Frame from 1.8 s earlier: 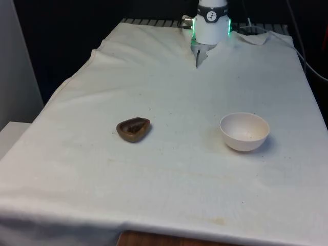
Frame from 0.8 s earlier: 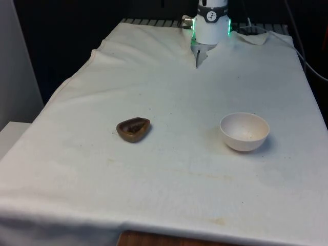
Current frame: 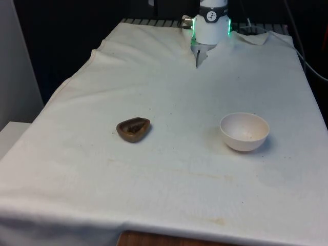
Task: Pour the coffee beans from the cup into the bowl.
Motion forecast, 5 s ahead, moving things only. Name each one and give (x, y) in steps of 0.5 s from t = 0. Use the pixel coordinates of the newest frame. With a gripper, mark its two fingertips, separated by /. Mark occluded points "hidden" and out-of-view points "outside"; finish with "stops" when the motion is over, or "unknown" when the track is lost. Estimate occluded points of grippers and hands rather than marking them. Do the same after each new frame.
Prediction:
black robot gripper: (155, 16)/(197, 13) (153, 37)/(193, 33) (149, 54)/(187, 50) (141, 62)/(178, 59) (132, 70)/(168, 66) (117, 85)/(152, 81) (106, 103)/(141, 98) (107, 113)/(141, 106) (109, 121)/(142, 110) (109, 127)/(140, 113) (108, 131)/(139, 116)

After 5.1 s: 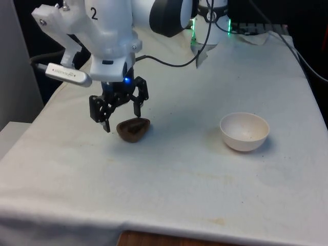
brown wooden cup: (133, 130) (133, 130) (133, 130) (133, 130) (133, 130) (133, 130) (133, 130) (133, 130) (133, 130) (136, 123) (139, 114)
dark coffee beans: (134, 128) (134, 128) (134, 128) (134, 128) (134, 128) (134, 128) (134, 128) (134, 128) (134, 128) (136, 121) (139, 113)
black robot gripper: (108, 132)/(138, 117) (105, 138)/(134, 122) (107, 141)/(135, 126) (107, 142)/(135, 126) (107, 143)/(134, 127) (107, 143)/(134, 128) (114, 142)/(128, 131) (119, 140)/(124, 134) (120, 140)/(124, 135) (122, 133)/(126, 128) (125, 124)/(129, 119)

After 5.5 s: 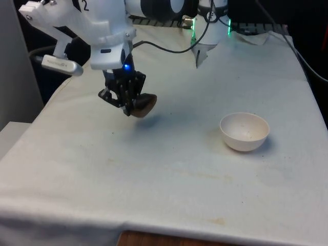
brown wooden cup: (141, 105) (147, 97) (153, 88) (155, 84) (155, 83) (153, 78) (151, 76) (150, 73) (151, 68) (152, 63) (159, 60)
dark coffee beans: (142, 104) (147, 95) (153, 87) (155, 83) (154, 82) (153, 77) (150, 76) (150, 72) (150, 67) (151, 62) (158, 59)
black robot gripper: (128, 115)/(132, 110) (133, 107)/(138, 101) (139, 98)/(143, 93) (140, 94)/(145, 88) (140, 92)/(144, 87) (137, 87)/(142, 83) (133, 84)/(139, 80) (132, 79)/(138, 76) (132, 74)/(138, 70) (133, 68)/(139, 65) (139, 64)/(146, 61)

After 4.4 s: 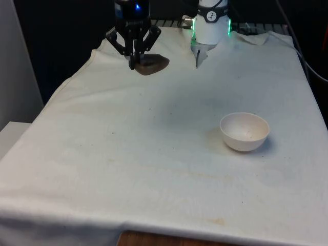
brown wooden cup: (151, 64) (157, 61) (163, 57) (172, 55) (179, 55) (184, 57) (191, 64) (198, 70) (203, 76) (212, 84) (222, 90)
dark coffee beans: (150, 63) (157, 60) (163, 56) (171, 54) (179, 54) (184, 56) (191, 62) (198, 68) (204, 75) (214, 82) (223, 89)
black robot gripper: (132, 69)/(138, 66) (138, 65)/(144, 61) (144, 61)/(151, 57) (152, 58)/(158, 54) (159, 57)/(165, 54) (164, 58)/(171, 55) (170, 63)/(177, 60) (177, 69)/(185, 66) (183, 73)/(191, 71) (192, 78)/(200, 76) (203, 84)/(210, 81)

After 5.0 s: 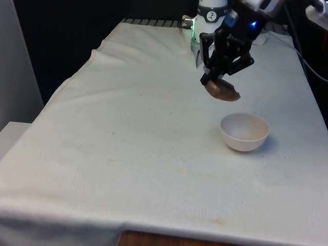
brown wooden cup: (222, 90) (226, 92) (229, 94) (231, 99) (233, 101) (235, 100) (237, 97) (234, 97) (230, 96) (232, 93) (241, 88)
dark coffee beans: (223, 89) hidden hidden hidden hidden hidden hidden hidden (237, 135) (242, 137) (242, 137)
black robot gripper: (203, 84)/(210, 81) (208, 84)/(215, 82) (212, 86)/(219, 84) (215, 90)/(222, 88) (218, 90)/(225, 90) (222, 87)/(229, 87) (226, 83)/(232, 84) (225, 81)/(231, 83) (222, 80)/(227, 82) (227, 75)/(231, 78) (237, 69)/(241, 73)

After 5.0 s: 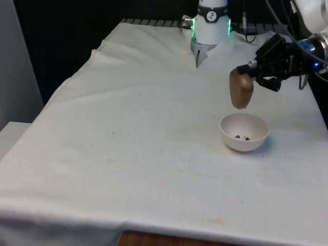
brown wooden cup: (241, 88) (250, 86) (257, 83) (253, 82) (249, 82) (248, 80) (250, 78) (252, 71) (253, 64) (253, 57) (253, 44)
black robot gripper: (237, 69)/(241, 73) (247, 66)/(251, 71) (255, 63)/(259, 68) (253, 62)/(256, 67) (249, 61)/(252, 66) (249, 60)/(252, 65) (250, 56)/(253, 61) (251, 49)/(254, 54) (252, 41)/(255, 47) (251, 33)/(254, 39) (250, 19)/(253, 24)

